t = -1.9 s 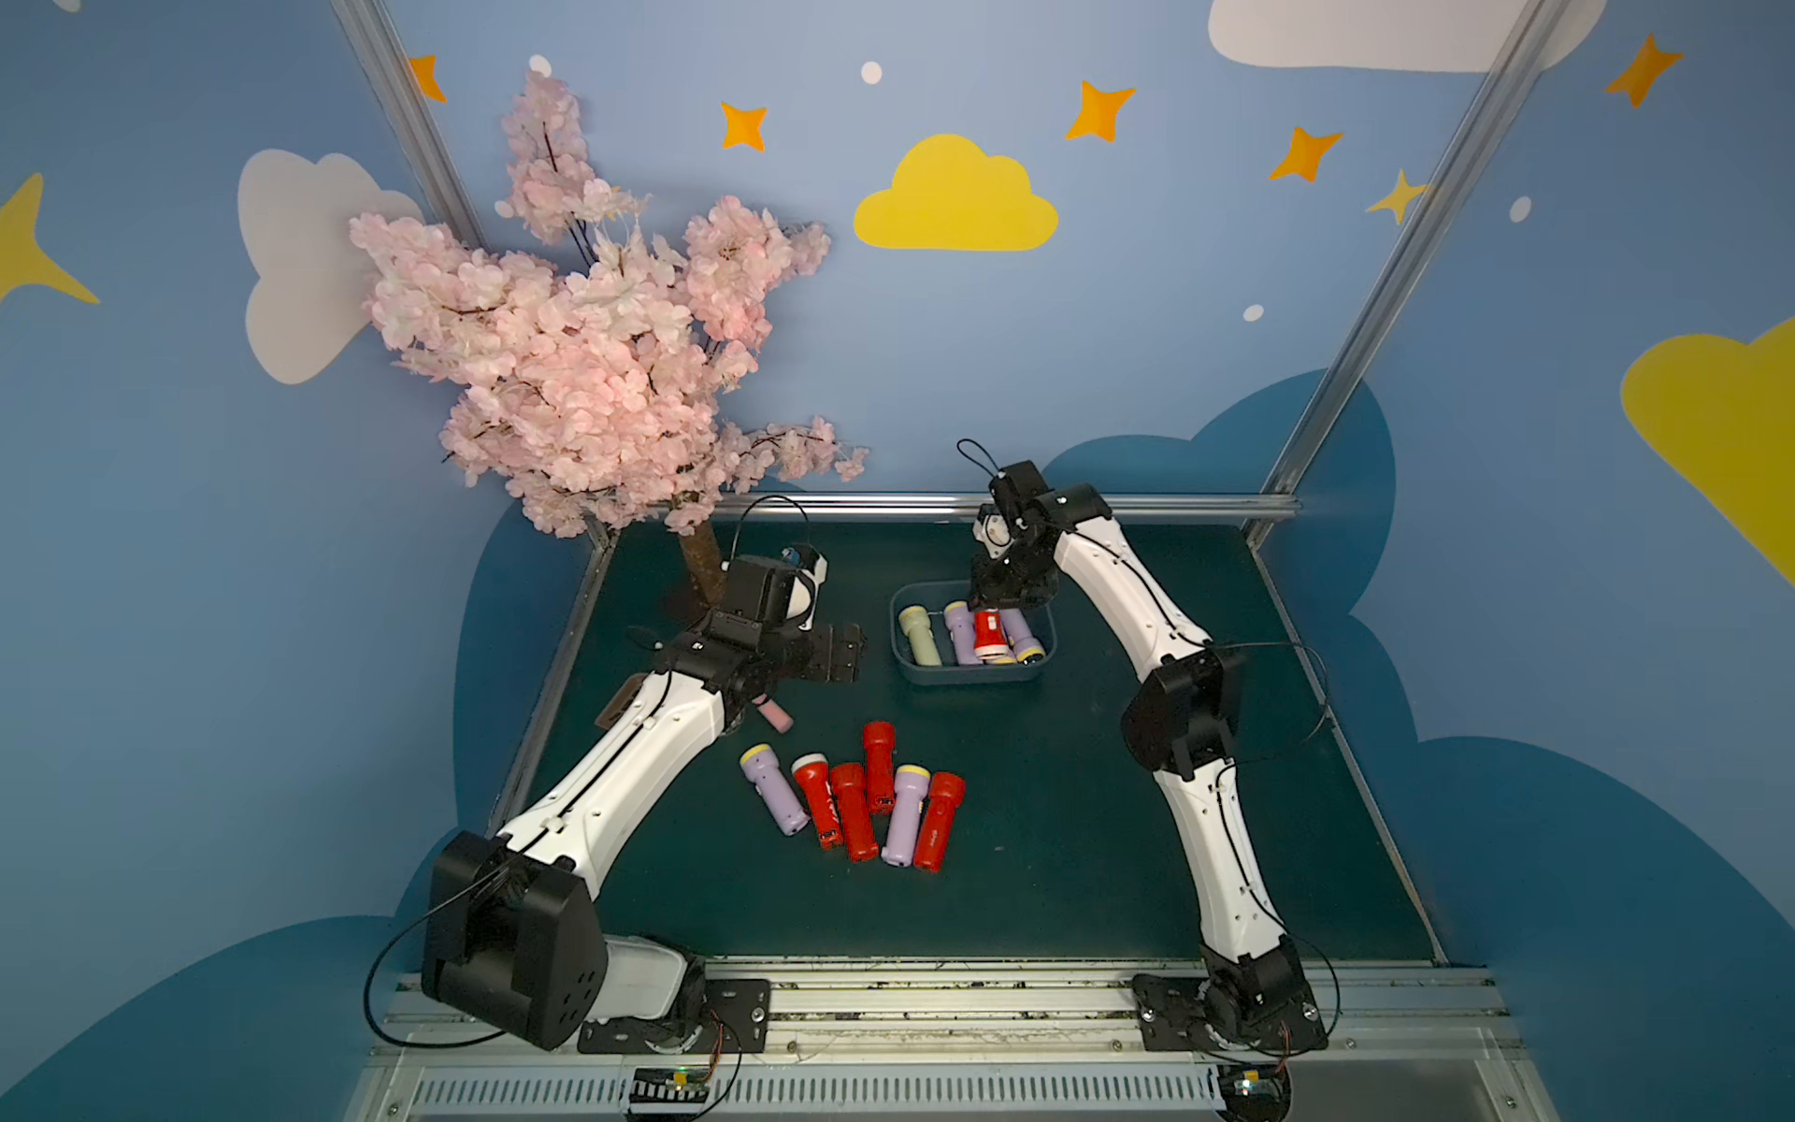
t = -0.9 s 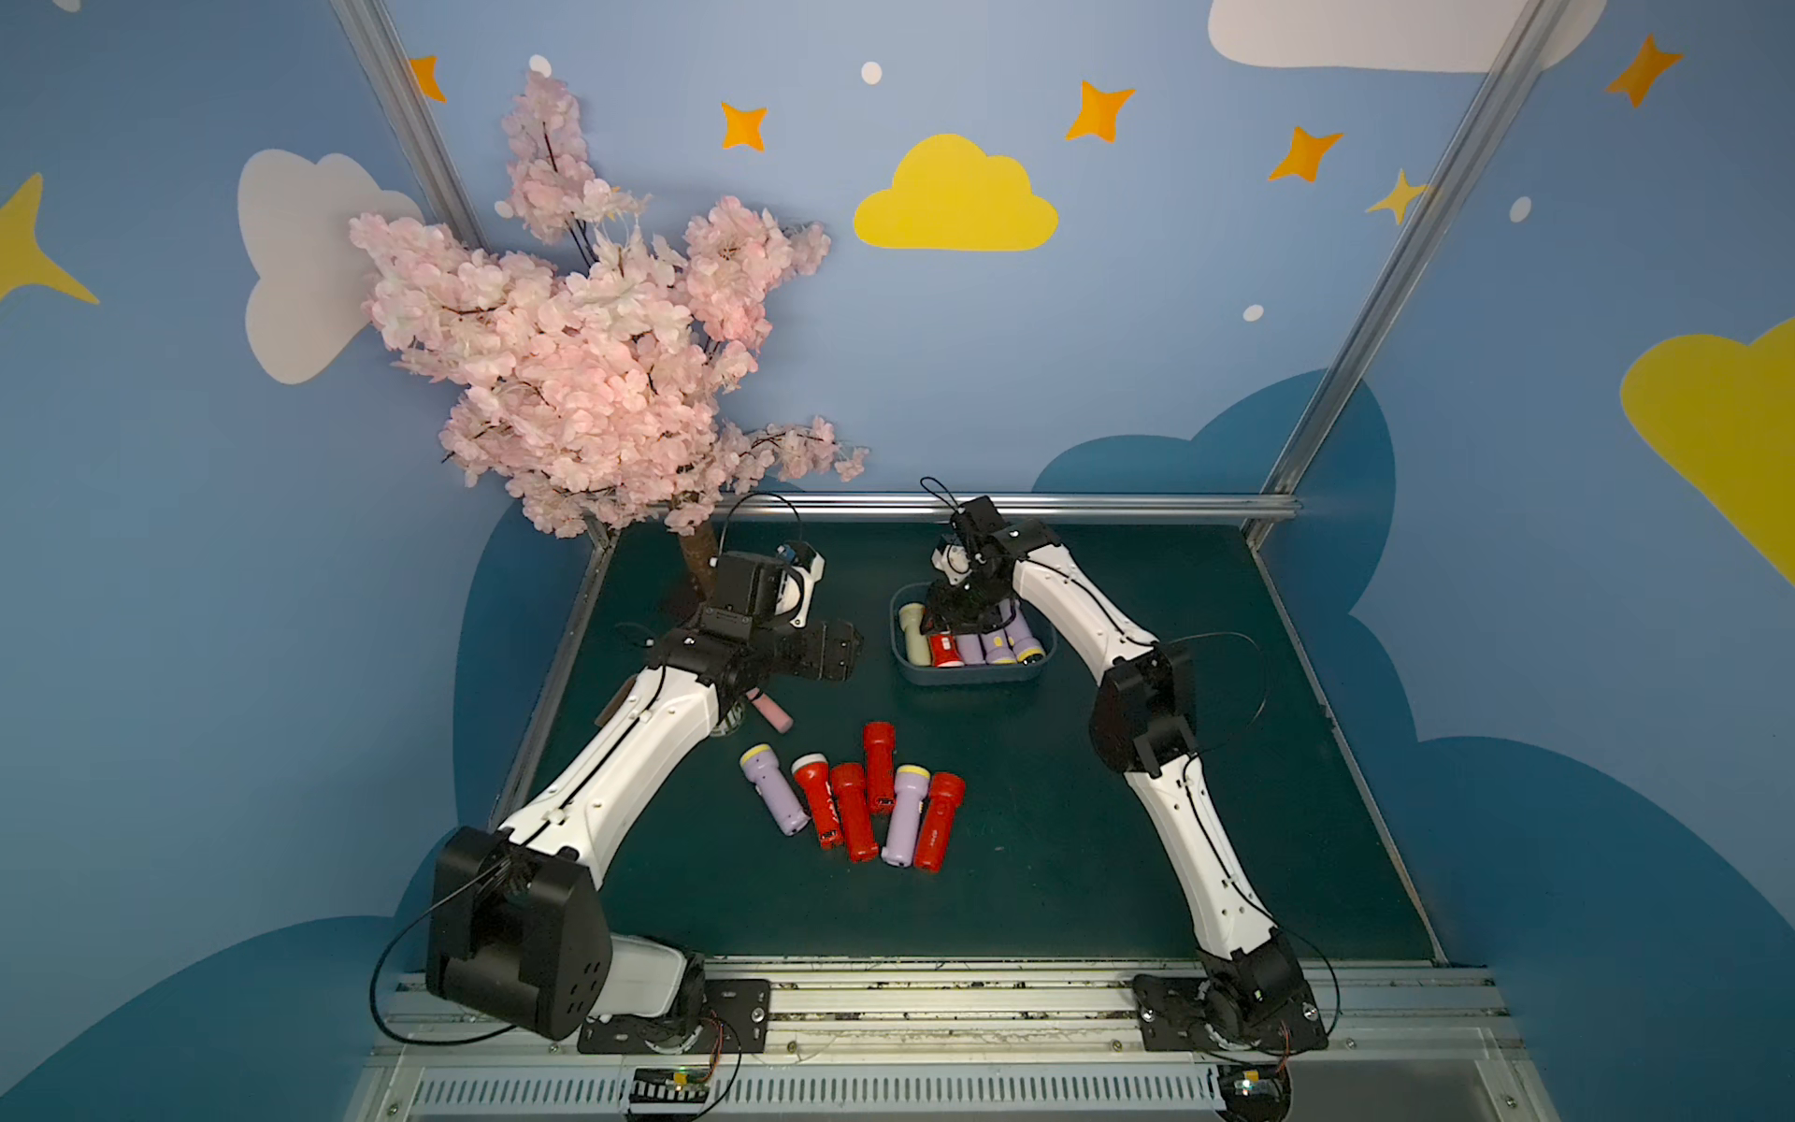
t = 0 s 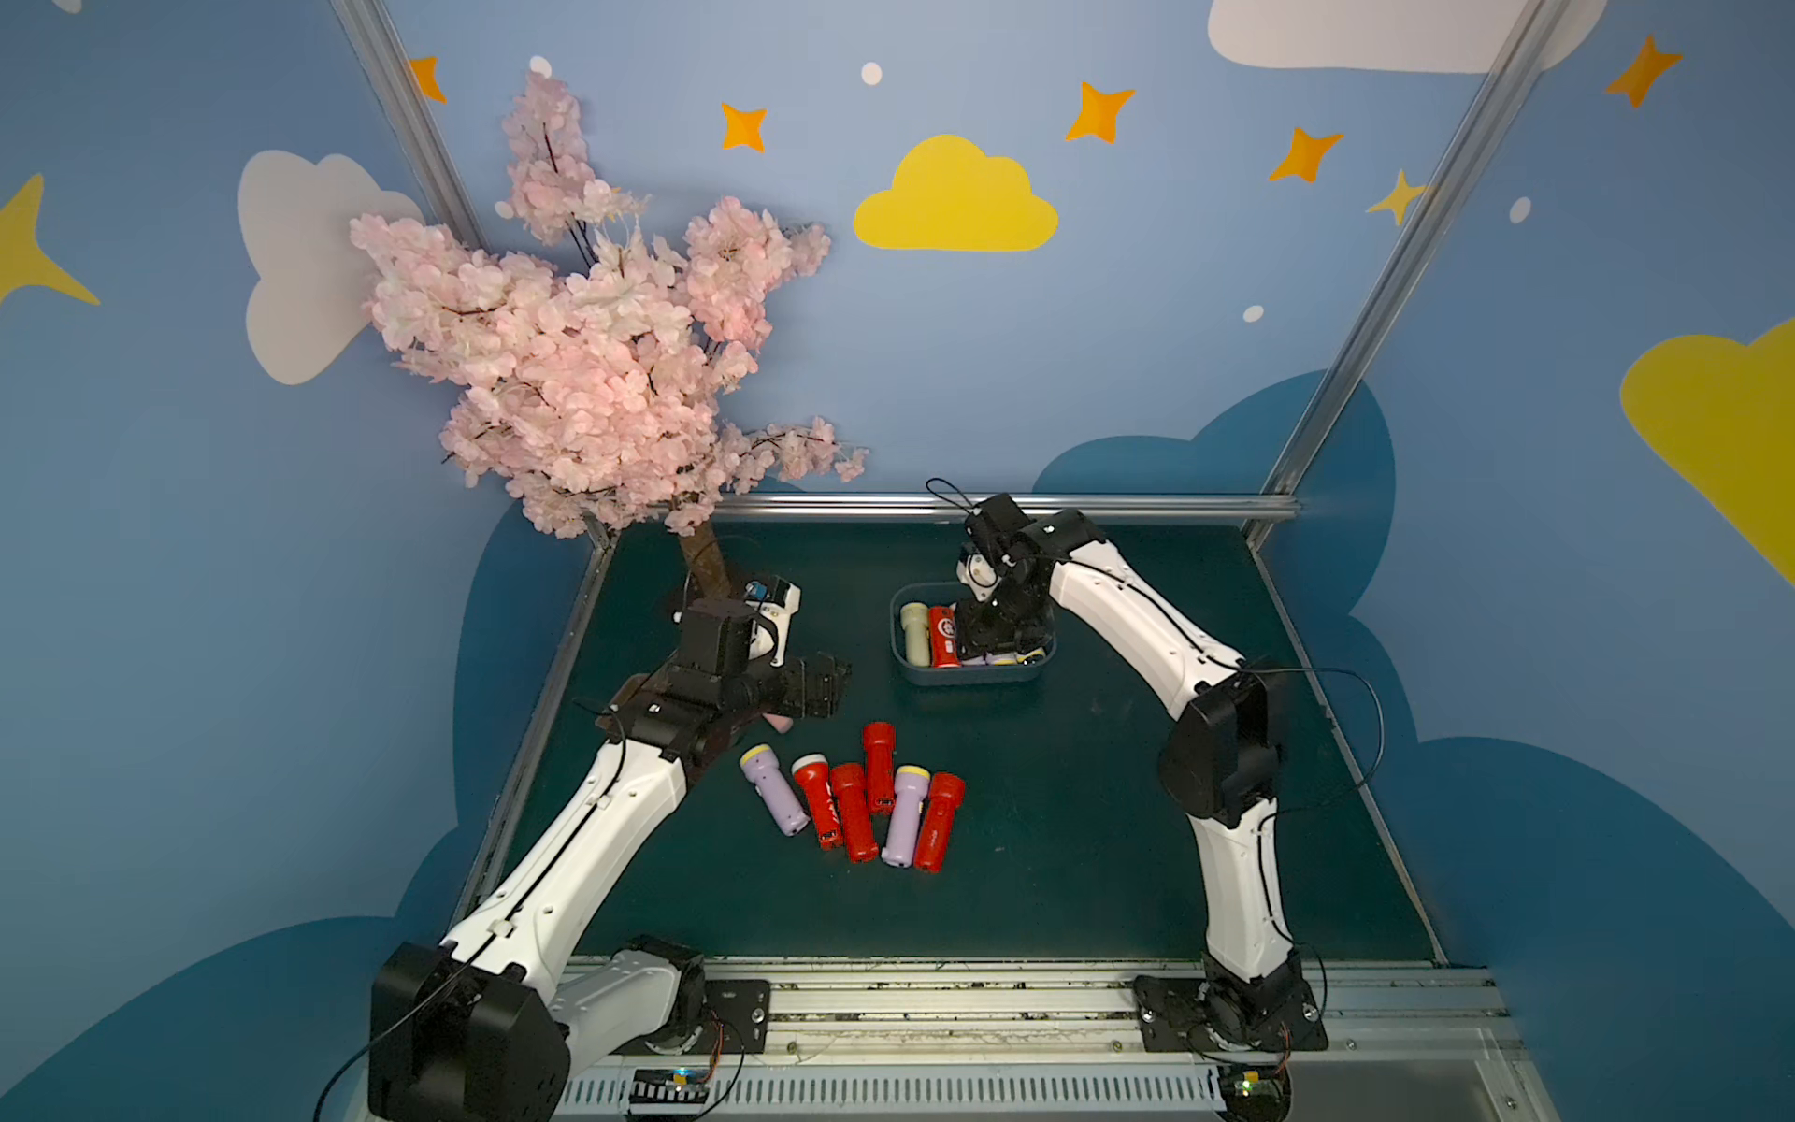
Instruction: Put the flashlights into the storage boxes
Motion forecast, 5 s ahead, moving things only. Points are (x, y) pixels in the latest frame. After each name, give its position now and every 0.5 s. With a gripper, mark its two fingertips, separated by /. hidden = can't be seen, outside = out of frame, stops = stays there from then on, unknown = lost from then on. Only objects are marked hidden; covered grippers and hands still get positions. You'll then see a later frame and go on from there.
purple flashlight: (774, 788) (774, 788) (774, 788) (774, 788) (774, 788) (772, 790) (771, 792) (773, 791) (784, 753) (829, 681) (896, 632)
left gripper: (836, 710)/(847, 668) (857, 783)/(860, 739) (829, 812)/(827, 764) (757, 833)/(815, 785) (726, 841)/(807, 794) (735, 836)/(802, 797) (742, 829)/(801, 797) (745, 822)/(804, 792) (752, 782)/(815, 758) (798, 701)/(858, 686) (865, 639)/(922, 632)
right gripper: (959, 651)/(1015, 648) (943, 756)/(1002, 753) (948, 776)/(1009, 771) (987, 742)/(1053, 740) (1009, 725)/(1076, 723) (1019, 724)/(1087, 721) (1025, 720)/(1092, 717) (1030, 714)/(1097, 711) (1038, 706)/(1106, 703) (1045, 702)/(1112, 701) (1065, 703)/(1132, 705)

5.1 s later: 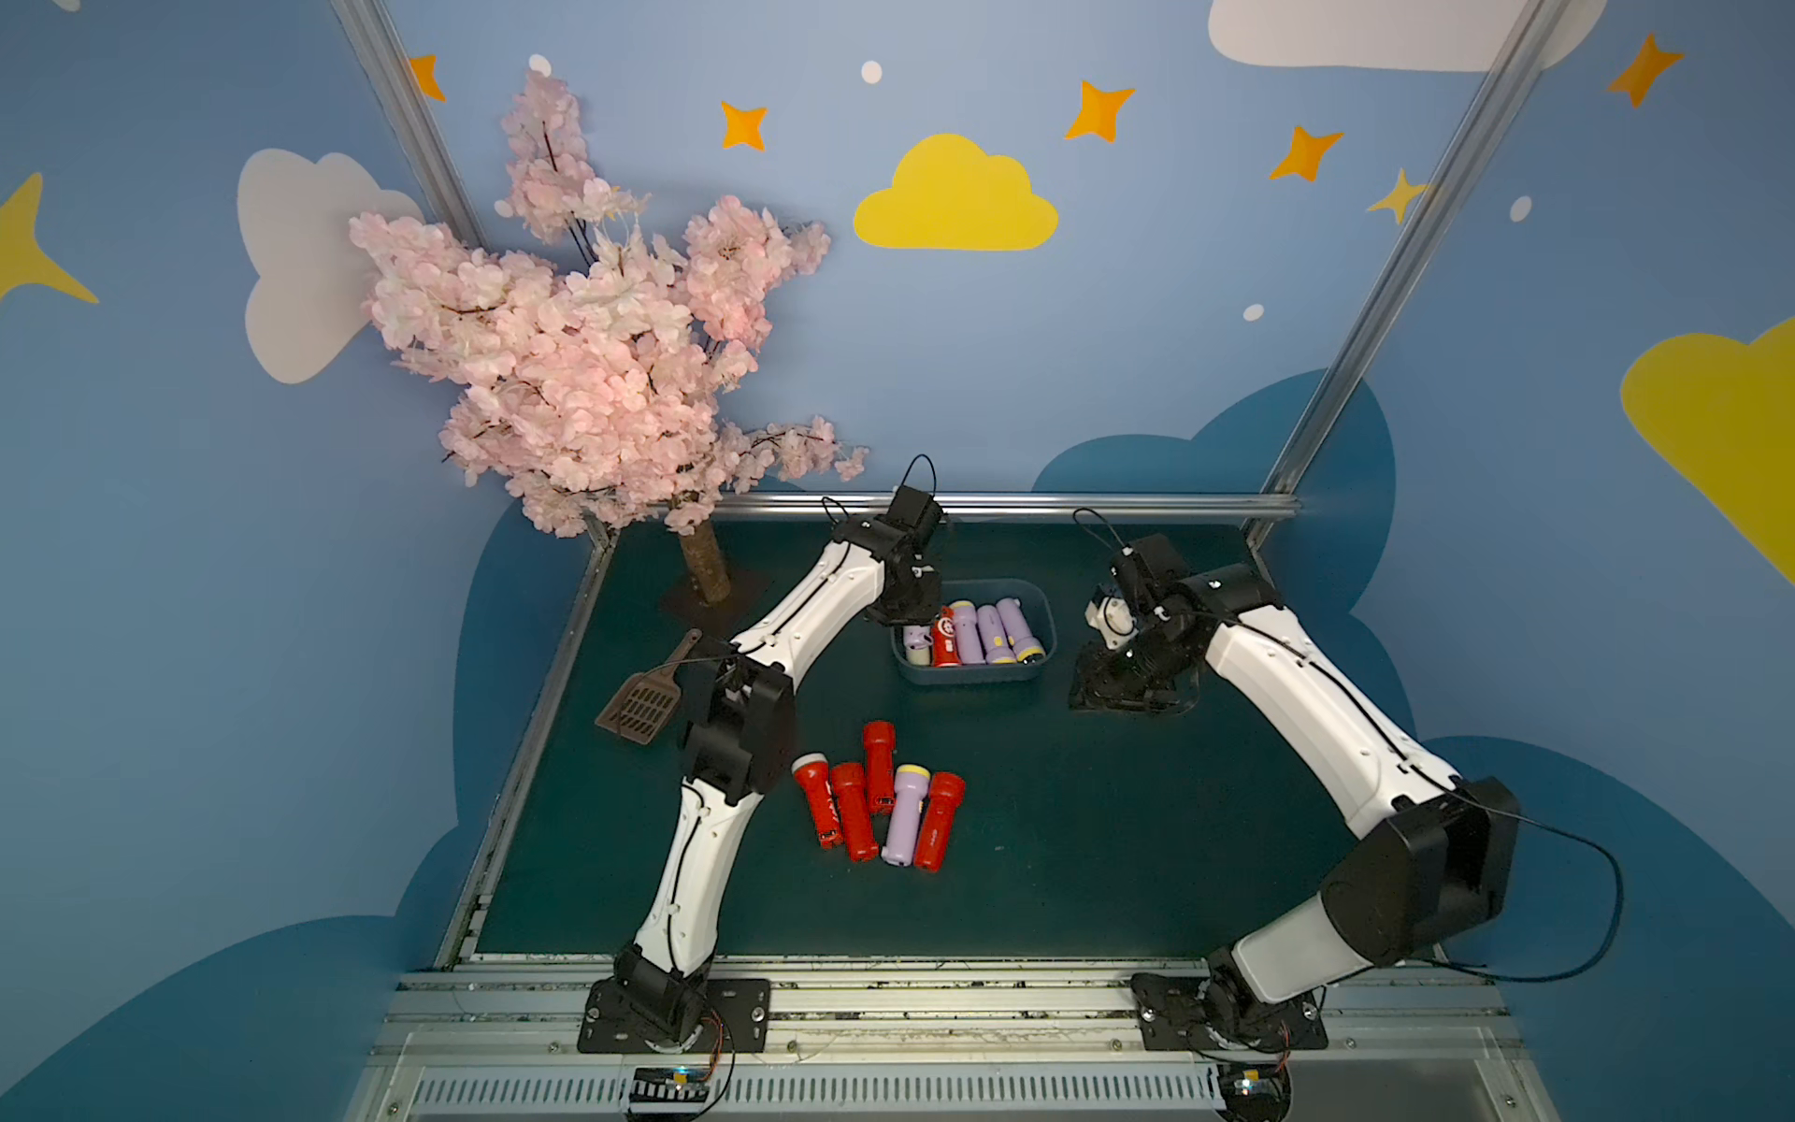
red flashlight: (937, 822) (937, 822) (937, 822) (937, 822) (937, 822) (937, 822) (937, 822) (937, 822) (961, 815) (974, 806) (978, 805)
left gripper: (883, 626)/(940, 620) (888, 635)/(940, 630) (882, 644)/(944, 641) (878, 618)/(948, 613) (857, 661)/(904, 640) (834, 715)/(853, 677) (816, 746)/(814, 695) (811, 743)/(806, 693) (820, 734)/(817, 683) (834, 708)/(829, 660) (836, 699)/(830, 652)
right gripper: (1071, 704)/(1139, 707) (1076, 704)/(1144, 712) (1077, 706)/(1144, 712) (1079, 712)/(1147, 720) (1041, 748)/(1106, 752) (995, 789)/(1059, 787) (940, 828)/(1001, 822) (919, 833)/(976, 827) (941, 826)/(993, 818) (955, 813)/(1005, 804) (959, 811)/(1009, 802)

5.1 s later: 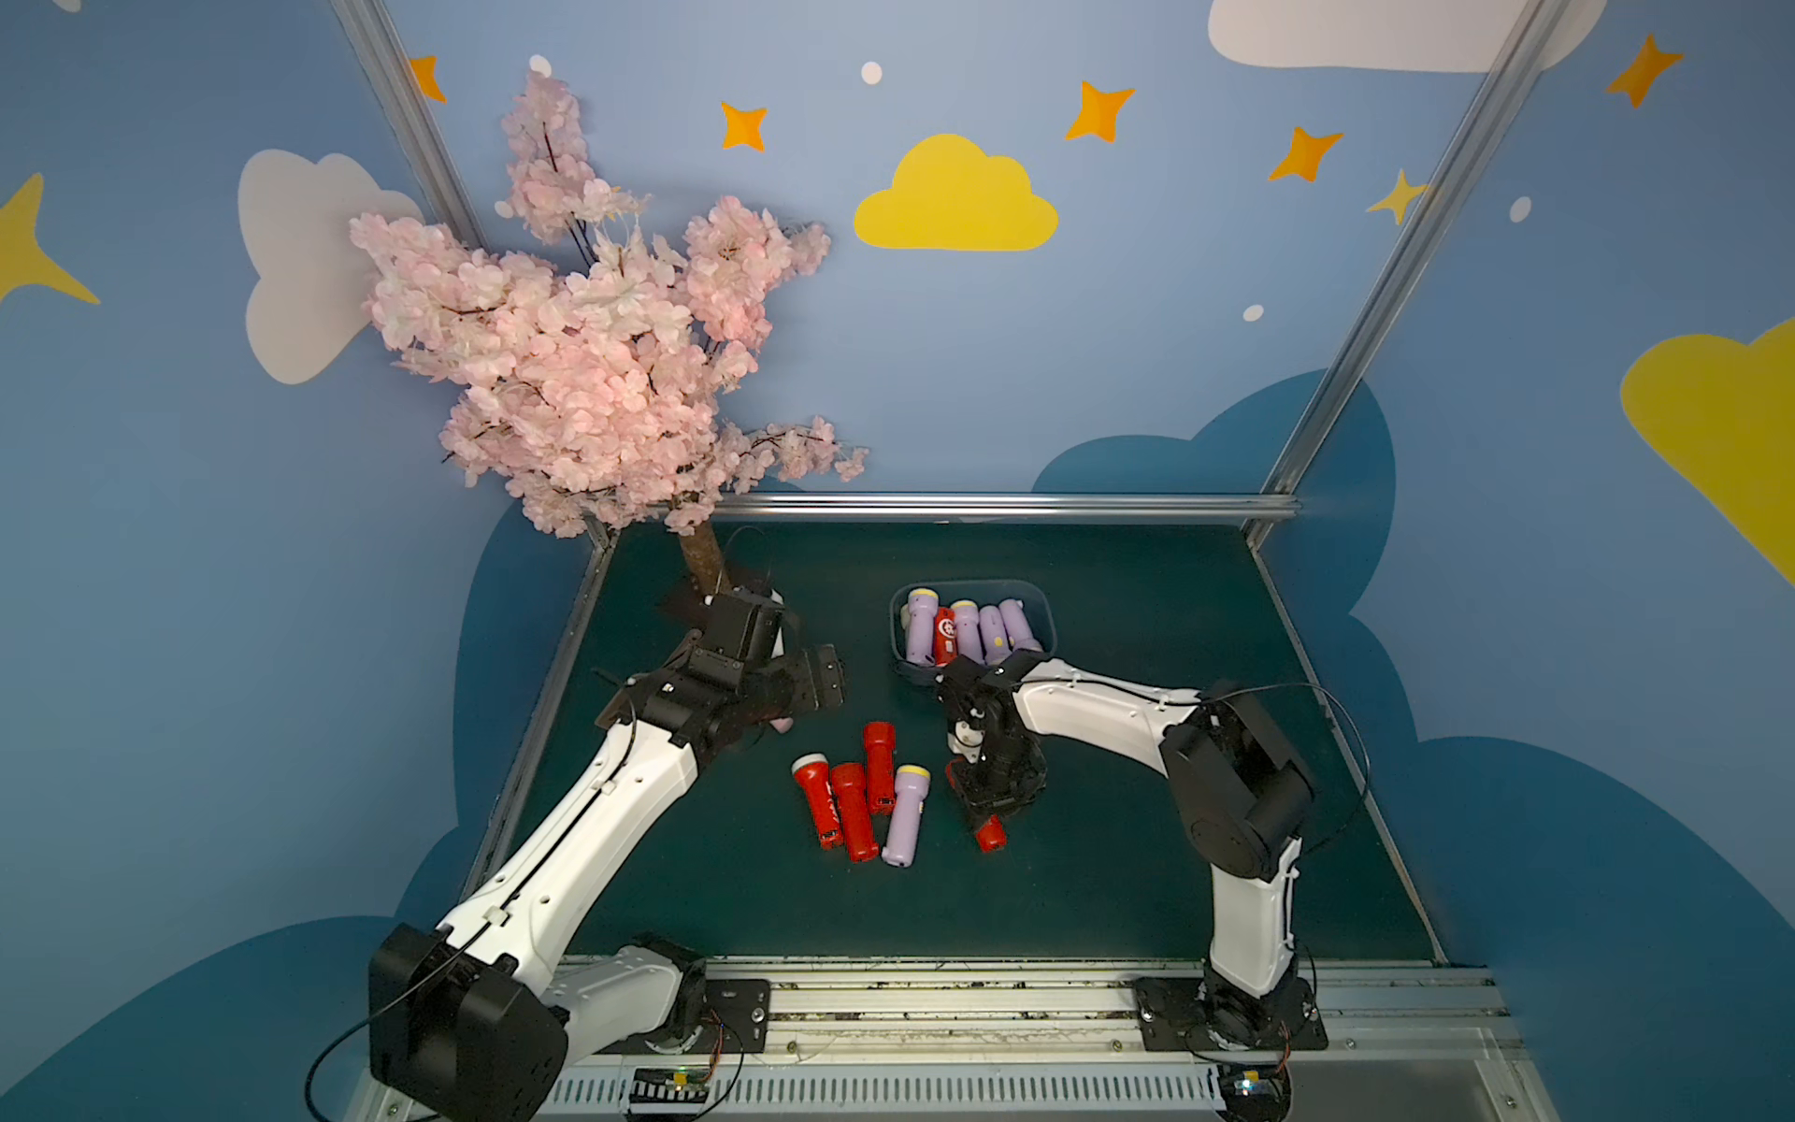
red flashlight: (979, 805) (1001, 732) (999, 637) (987, 623) (999, 623) (1029, 620) (1035, 620) (1038, 620) (1038, 620) hidden (1038, 620)
left gripper: (836, 698)/(830, 651) (833, 701)/(825, 654) (822, 698)/(813, 651) (788, 668)/(777, 623) (791, 654)/(780, 609) (793, 651)/(782, 606) (796, 649)/(782, 604) (804, 658)/(790, 613) (815, 680)/(801, 635) (849, 777)/(835, 730) (823, 798)/(810, 747)
right gripper: (959, 811)/(1010, 802) (990, 746)/(1038, 738) (987, 651)/(1032, 645) (973, 637)/(1015, 631) (984, 631)/(1024, 628) (1015, 629)/(1054, 624) (1021, 631)/(1060, 625) (1019, 641)/(1064, 635) (1009, 664)/(1063, 655) (981, 721)/(1040, 712) (937, 787)/(999, 776)

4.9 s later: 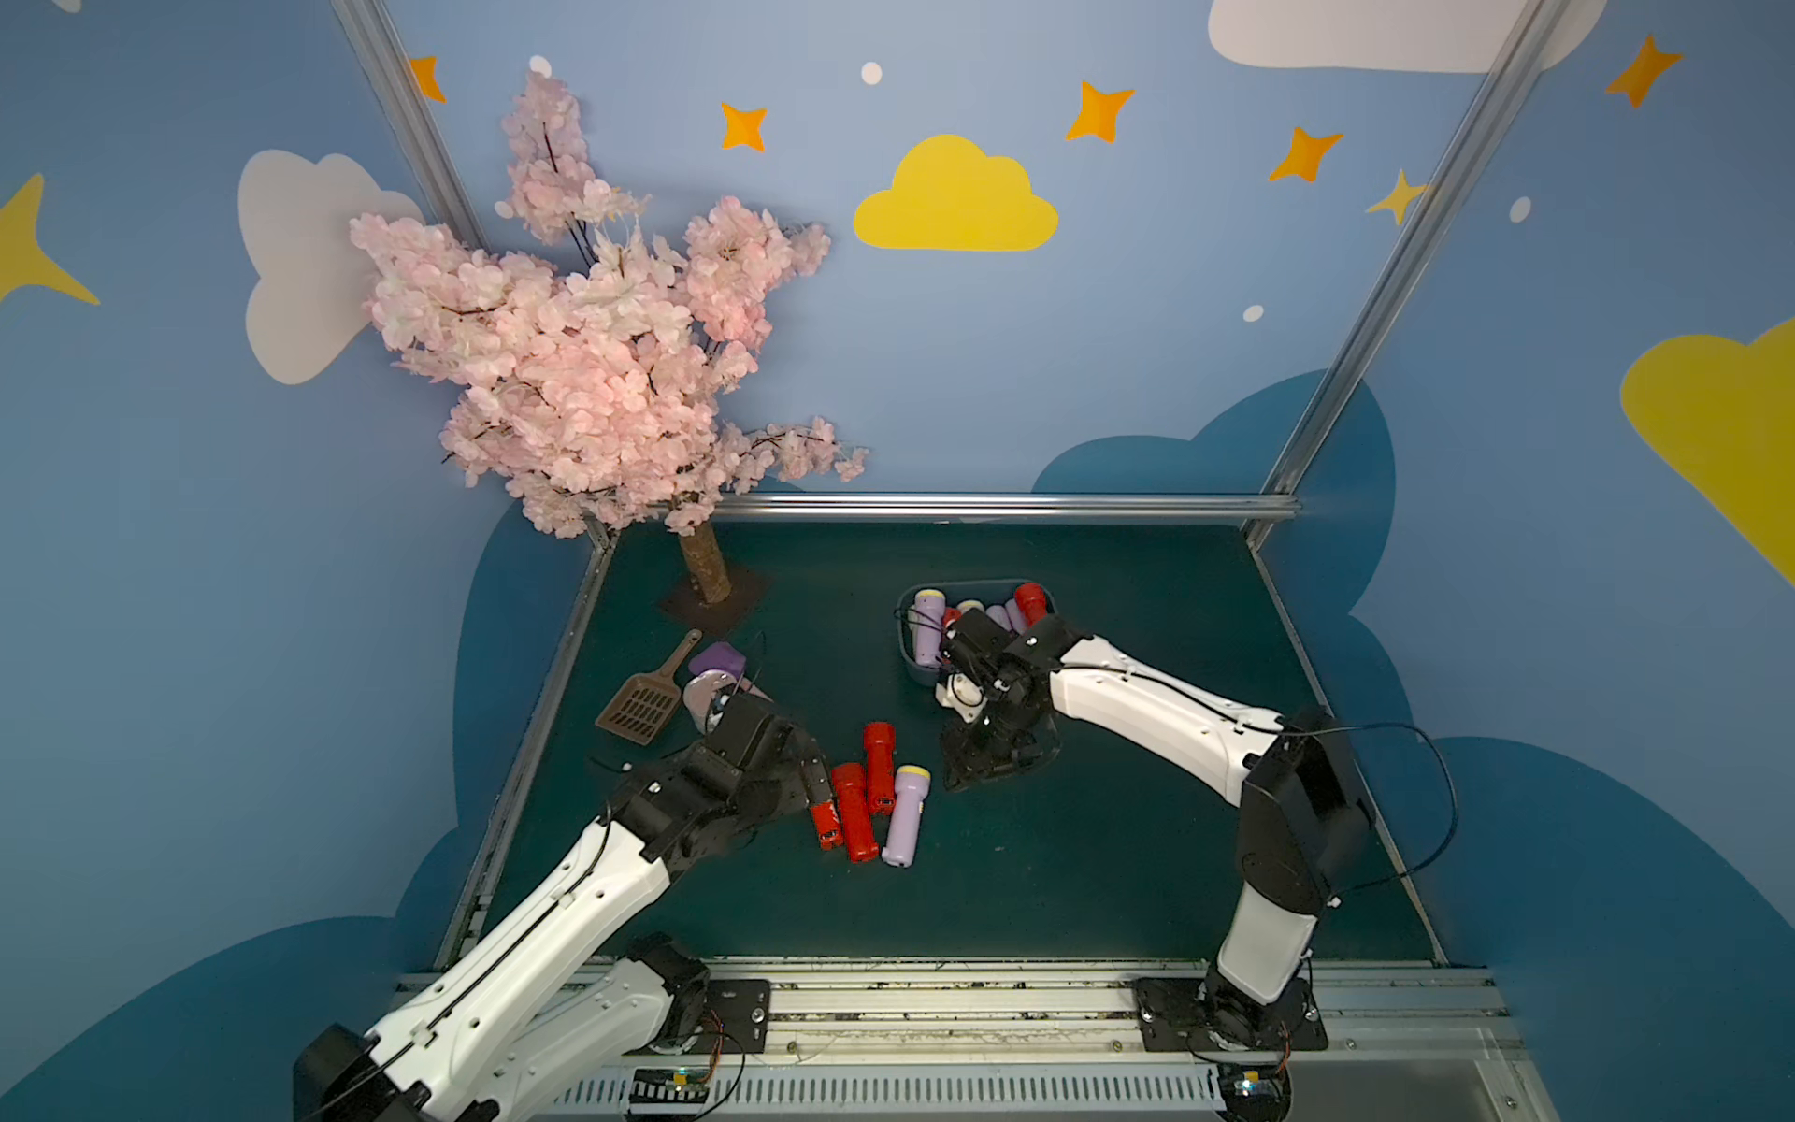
purple flashlight: (906, 816) (906, 816) (906, 816) (908, 814) (931, 787) (964, 748) (997, 709) (1006, 648) (1014, 627) stops
left gripper: (827, 797)/(813, 746) (798, 807)/(786, 755) (801, 820)/(796, 767) (821, 821)/(822, 770) (829, 796)/(831, 745) (832, 761)/(832, 710) (835, 726)/(833, 675) (836, 692)/(835, 641) (826, 648)/(821, 600) (827, 633)/(821, 587) (822, 631)/(817, 584)
right gripper: (942, 783)/(1004, 771) (902, 818)/(964, 809) (882, 832)/(941, 826) (884, 831)/(937, 826) (910, 806)/(960, 799) (946, 768)/(995, 761) (982, 731)/(1030, 723) (992, 668)/(1037, 660) (998, 640)/(1040, 634) stops

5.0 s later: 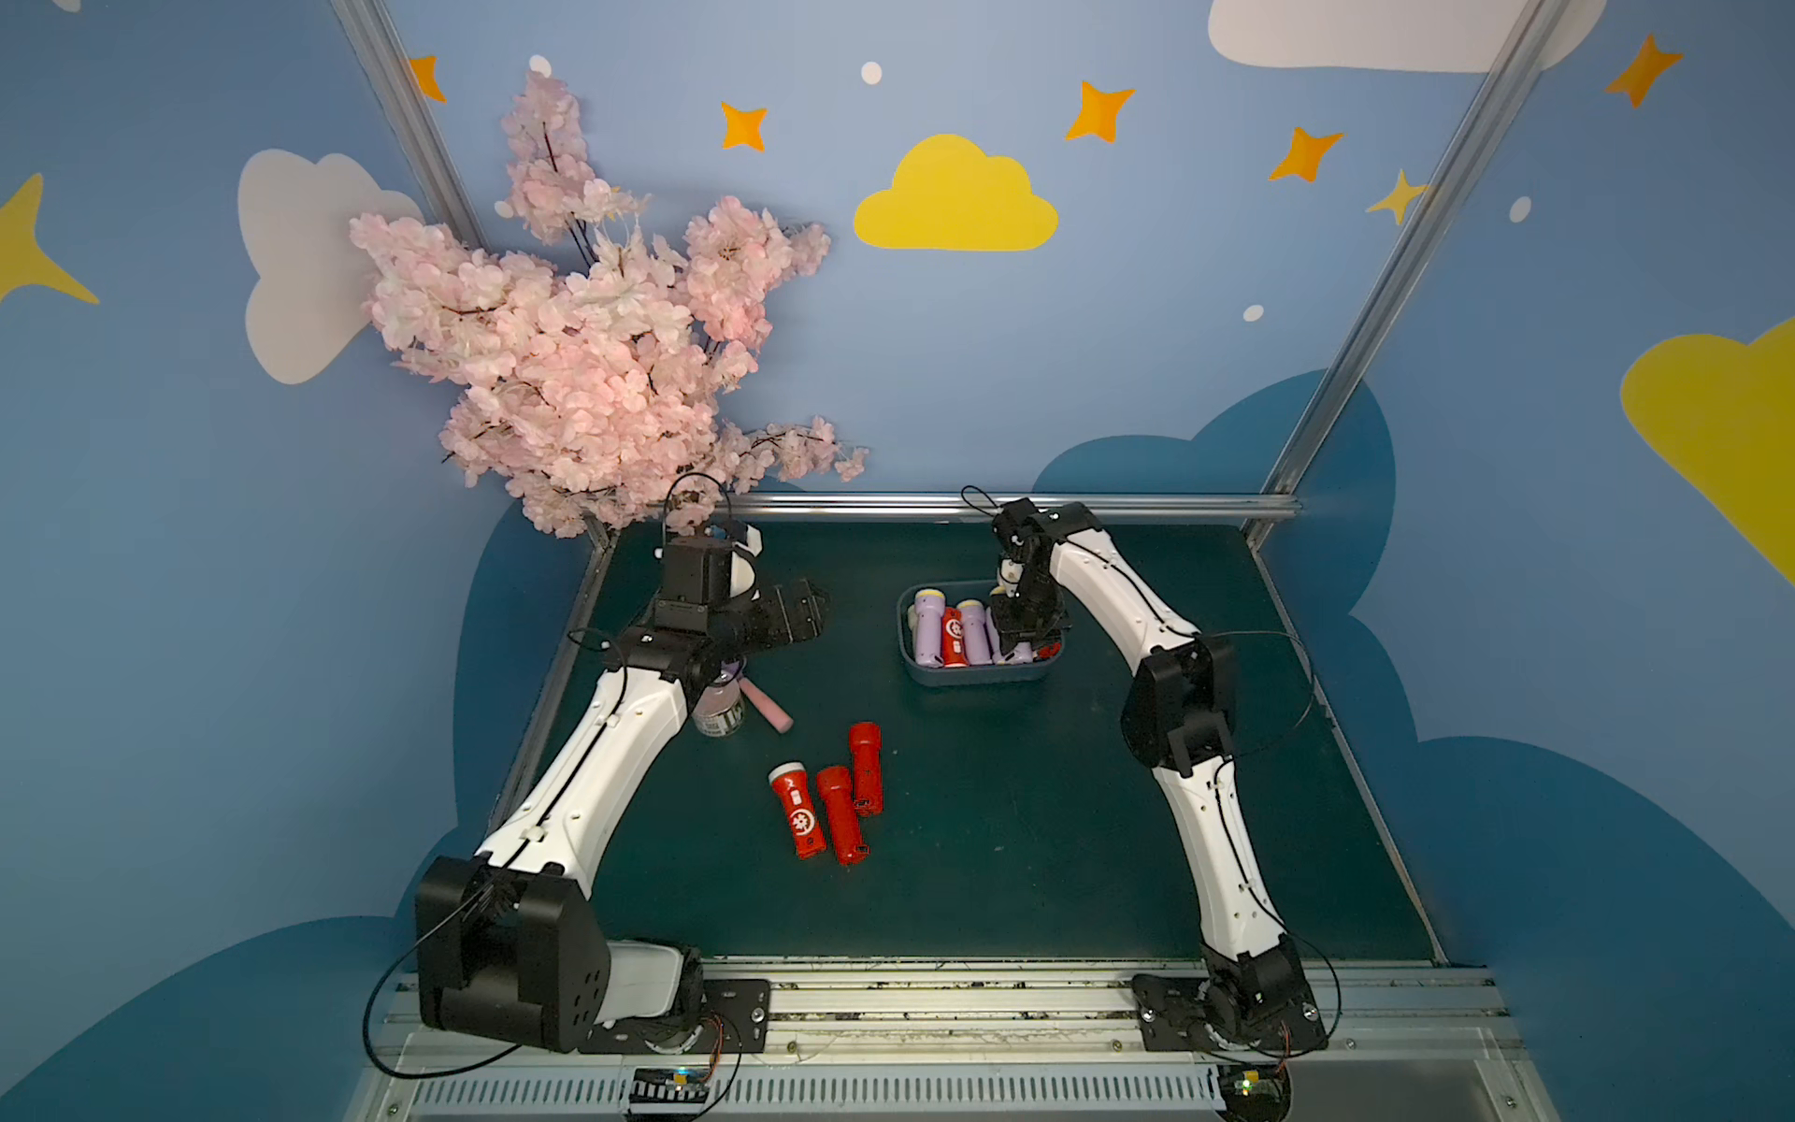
red flashlight: (867, 769) (867, 769) (867, 769) (867, 769) (867, 769) (867, 769) (867, 769) (865, 769) (866, 766) (885, 763) (931, 713)
left gripper: (822, 631)/(816, 583) (822, 628)/(816, 581) (822, 623)/(816, 578) (822, 625)/(816, 580) (811, 654)/(803, 607) (791, 733)/(776, 683) (777, 779)/(760, 725) (772, 788)/(755, 732) (776, 783)/(760, 730) (790, 754)/(776, 703) (809, 718)/(795, 667)
right gripper: (999, 637)/(1041, 631) (996, 637)/(1043, 631) (998, 631)/(1051, 626) (1001, 621)/(1057, 618) (954, 667)/(1013, 659) (912, 736)/(973, 723) (865, 781)/(923, 765) (851, 791)/(900, 774) (855, 786)/(900, 769) (876, 783)/(921, 766) (925, 736)/(970, 719)

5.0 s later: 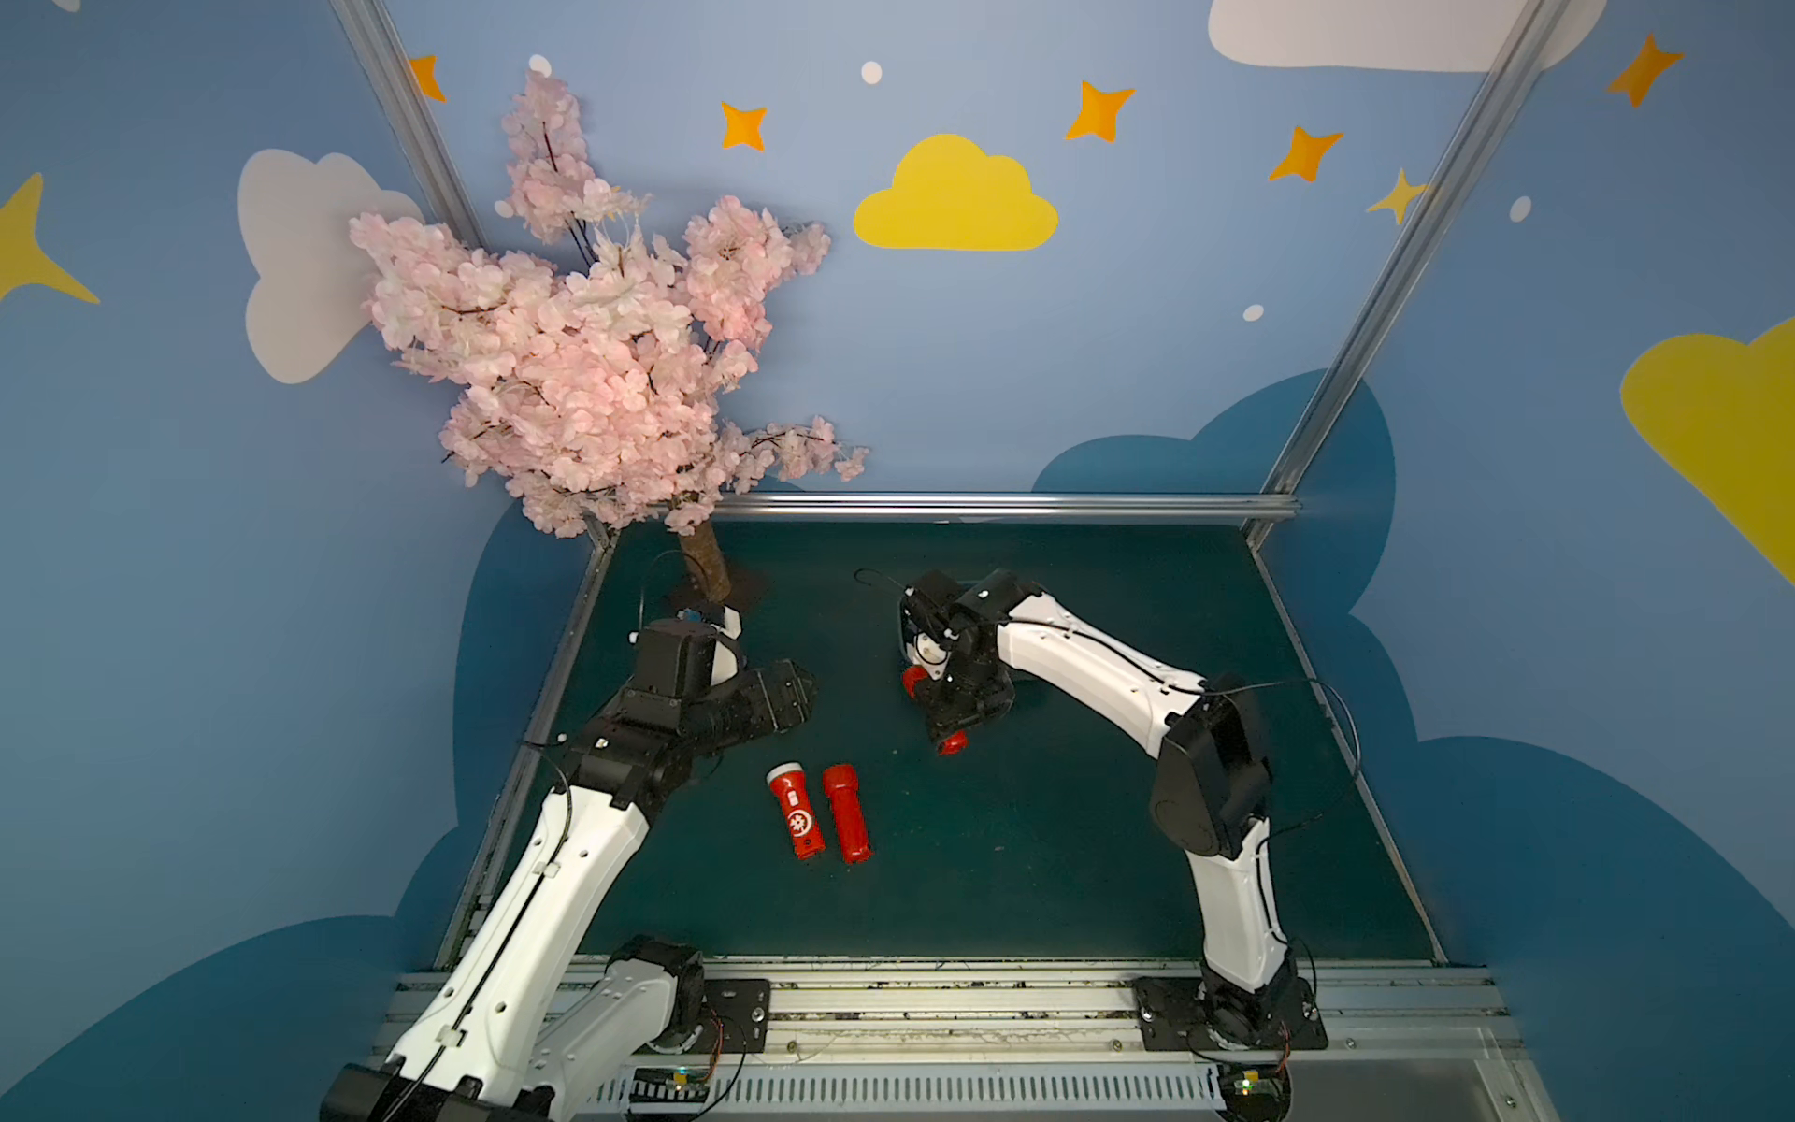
red flashlight: (934, 710) (967, 643) (981, 627) (983, 626) (979, 628) (976, 628) (978, 628) (983, 628) stops
left gripper: (811, 715)/(796, 665) (831, 670)/(823, 623) (844, 637)/(840, 591) (845, 628)/(839, 583) (838, 634)/(833, 589) (832, 641)/(828, 594) (830, 645)/(827, 597) stops
right gripper: (928, 732)/(973, 715) (959, 664)/(1001, 654) (970, 643)/(1012, 636) (972, 640)/(1017, 635) (971, 641)/(1021, 636) (975, 626)/(1030, 620) (956, 620)/(1014, 615) (942, 633)/(998, 628) stops

